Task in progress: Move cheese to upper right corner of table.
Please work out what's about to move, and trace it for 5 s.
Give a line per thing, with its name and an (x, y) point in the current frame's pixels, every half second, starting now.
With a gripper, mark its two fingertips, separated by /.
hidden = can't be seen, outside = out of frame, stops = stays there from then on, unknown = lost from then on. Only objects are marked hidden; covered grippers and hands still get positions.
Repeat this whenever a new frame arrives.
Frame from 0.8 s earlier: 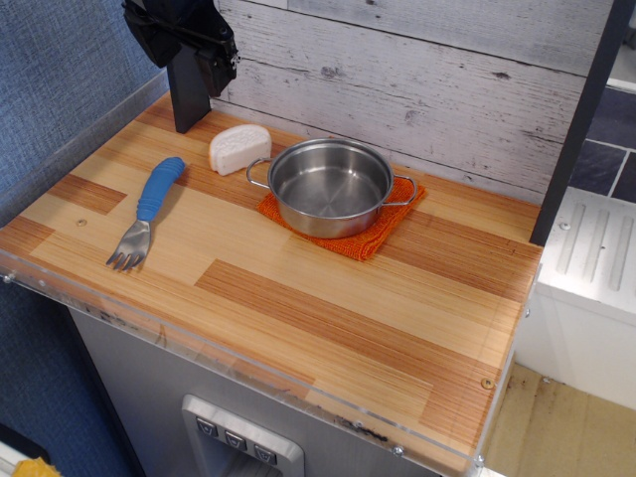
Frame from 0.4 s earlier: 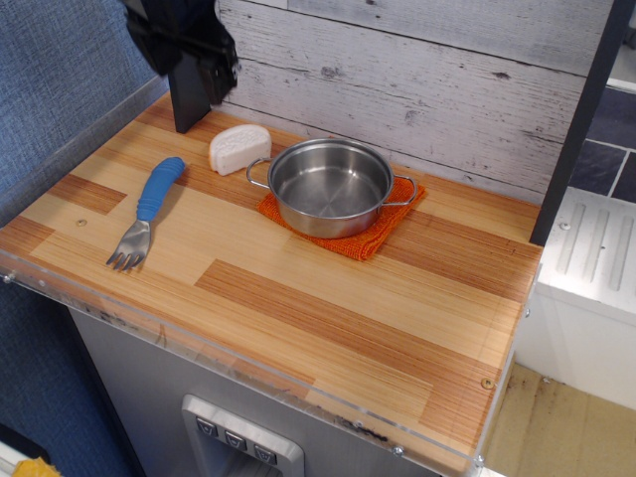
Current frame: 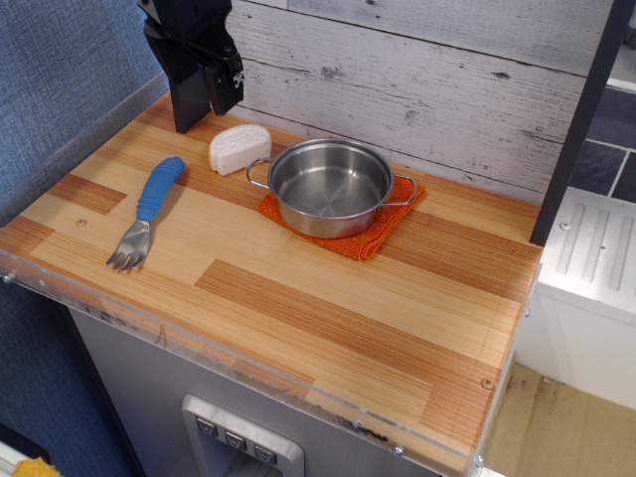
white cheese wedge with orange rind: (240, 149) (240, 149) (240, 149) (239, 148) (240, 144) (236, 107) (258, 69) (329, 110) (392, 169) (433, 237) (451, 266)
black robot gripper: (228, 109)/(179, 81) (234, 132)/(194, 102) (240, 155)/(209, 123) (235, 162)/(210, 136) (232, 157)/(212, 136) (228, 121)/(206, 100) (252, 87)/(226, 68) (315, 132)/(291, 112) (371, 192)/(348, 170) (408, 259)/(389, 232) (431, 294)/(412, 255)

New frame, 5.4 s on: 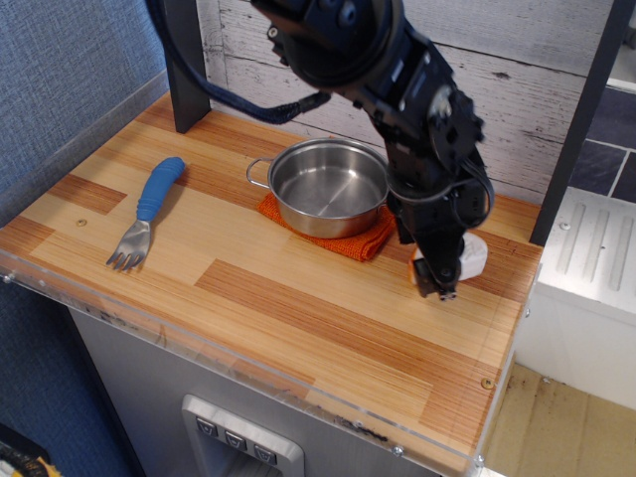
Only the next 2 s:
black robot gripper: (439, 296)/(412, 242) (445, 272)/(416, 216) (444, 185)/(400, 127) (444, 182)/(400, 125) (444, 180)/(399, 122)

